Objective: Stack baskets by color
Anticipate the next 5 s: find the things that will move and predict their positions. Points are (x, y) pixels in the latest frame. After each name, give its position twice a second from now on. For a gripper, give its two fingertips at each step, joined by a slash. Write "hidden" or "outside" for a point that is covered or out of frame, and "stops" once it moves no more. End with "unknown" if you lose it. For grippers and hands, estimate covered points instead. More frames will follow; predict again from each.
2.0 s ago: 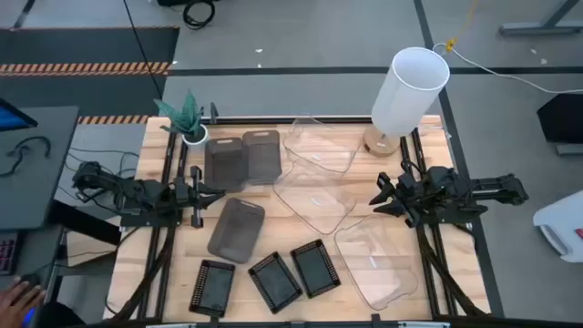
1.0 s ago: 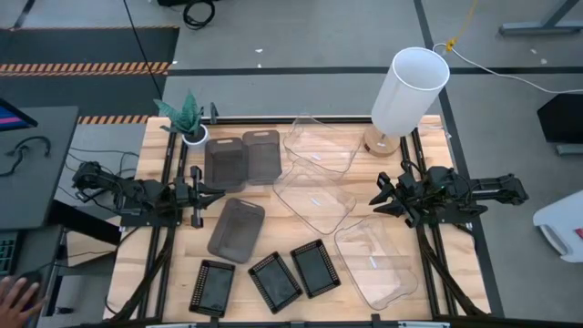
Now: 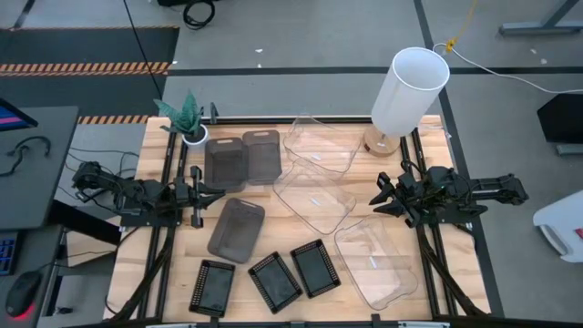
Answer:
clear plastic bin: (375, 262) (375, 262) (375, 262) (375, 262) (375, 262) (375, 262) (375, 262) (375, 262) (377, 262) (381, 258) (372, 241)
robot's right gripper: (374, 209)/(370, 203) (374, 209)/(370, 203) (383, 166)/(382, 159) (371, 188)/(369, 181) (358, 212)/(357, 206) (362, 224)/(360, 212) (360, 231)/(356, 220) (359, 231)/(356, 223) (361, 227)/(361, 227) (371, 221)/(371, 221) (356, 193)/(356, 193)

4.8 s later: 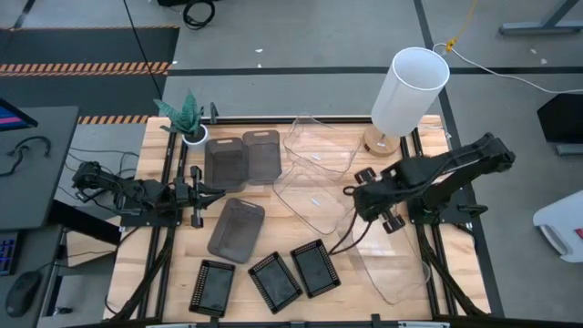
clear plastic bin: (383, 252) (357, 224) (332, 196) (325, 186) (332, 189) (330, 189) (330, 191) (339, 199) (347, 206) (344, 208) (340, 207)
clear plastic bin: (314, 196) (314, 196) (314, 196) (314, 196) (314, 196) (314, 196) (318, 197) (335, 204) (346, 209) (343, 210) (340, 208)
robot's right gripper: (367, 209)/(367, 209) (335, 160)/(335, 160) (319, 143)/(318, 143) (317, 140)/(317, 140) (316, 147)/(316, 147) (307, 156)/(307, 156) (311, 157)/(311, 156) (317, 169)/(317, 168) (323, 180)/(322, 179) (315, 185)/(309, 176) (309, 169)/(303, 159)

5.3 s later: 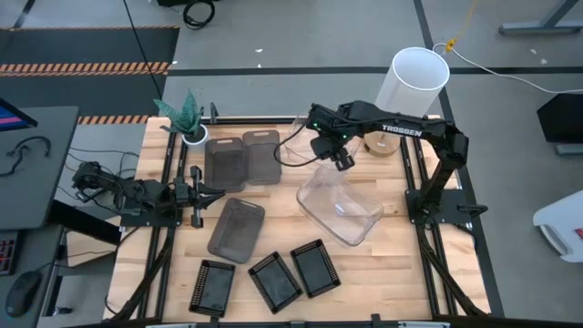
clear plastic bin: (322, 148) (322, 148) (322, 148) (322, 147) (322, 140) (317, 125) (318, 134) (327, 155) (337, 175) (348, 185) (353, 187)
robot's right gripper: (328, 157)/(323, 147) (352, 157)/(345, 148) (360, 160)/(353, 153) (355, 160)/(352, 157) (351, 156)/(351, 156) (348, 147)/(348, 147) (349, 164)/(349, 164) (361, 180)/(360, 180) (375, 208)/(375, 208) (383, 217)/(383, 217) (385, 218)/(385, 218)

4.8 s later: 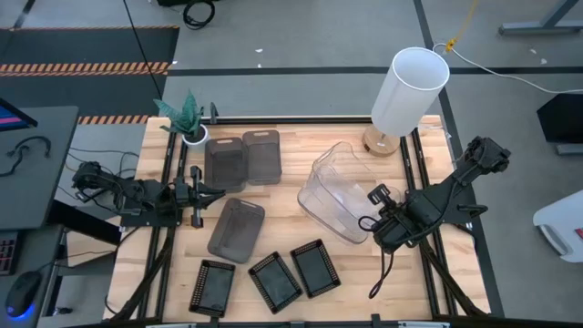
clear plastic bin: (353, 186) (355, 188) (354, 190) (353, 197) (348, 206) stops
robot's left gripper: (225, 192)/(225, 194) (225, 193)/(225, 194) (225, 193)/(225, 194) (225, 192)/(225, 194) (225, 192)/(225, 194) (225, 192)/(225, 194) (222, 188)/(221, 190) (222, 189)/(222, 190) (229, 206)/(229, 207) (231, 216)/(230, 216) (226, 243)/(226, 244)
robot's right gripper: (385, 216)/(385, 216) (389, 220)/(388, 220) (386, 215)/(386, 215) (388, 218)/(387, 218) (384, 230)/(377, 223) (387, 229)/(379, 218) (381, 204)/(379, 190) (375, 202)/(373, 188) (374, 203)/(372, 191) (378, 200)/(376, 188) (375, 204)/(373, 192)

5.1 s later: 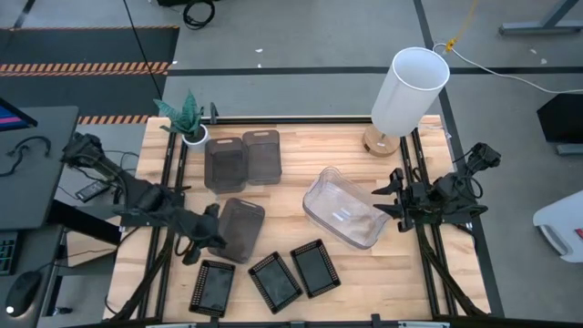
gray translucent basket: (236, 231) (236, 231) (236, 231) (236, 231) (236, 230) (233, 224) (226, 200) (224, 168) (220, 155) (219, 158) (218, 165)
robot's left gripper: (226, 247)/(225, 249) (226, 250)/(226, 252) (230, 250)/(228, 260) (228, 252)/(225, 265) (227, 253)/(226, 259) (225, 257)/(225, 257) (222, 230)/(222, 230) (223, 198)/(223, 198) (219, 184)/(219, 184) (217, 186)/(217, 186) (217, 185)/(217, 190)

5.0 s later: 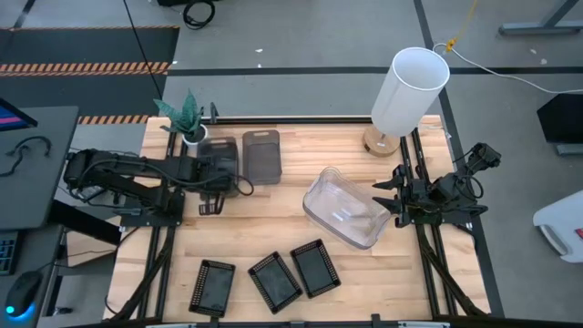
gray translucent basket: (261, 157) (261, 157) (261, 157) (261, 157) (260, 157) (257, 160) (255, 157) (225, 158) (206, 160) (208, 166) (209, 169)
robot's left gripper: (217, 185)/(217, 190) (230, 179)/(231, 190) (259, 171)/(261, 180) (274, 167)/(276, 175) (265, 176)/(266, 183) (256, 185)/(256, 187) (260, 184)/(260, 184) (224, 186)/(224, 186) (206, 186)/(206, 186) (206, 193)/(206, 194) (213, 187)/(214, 199)

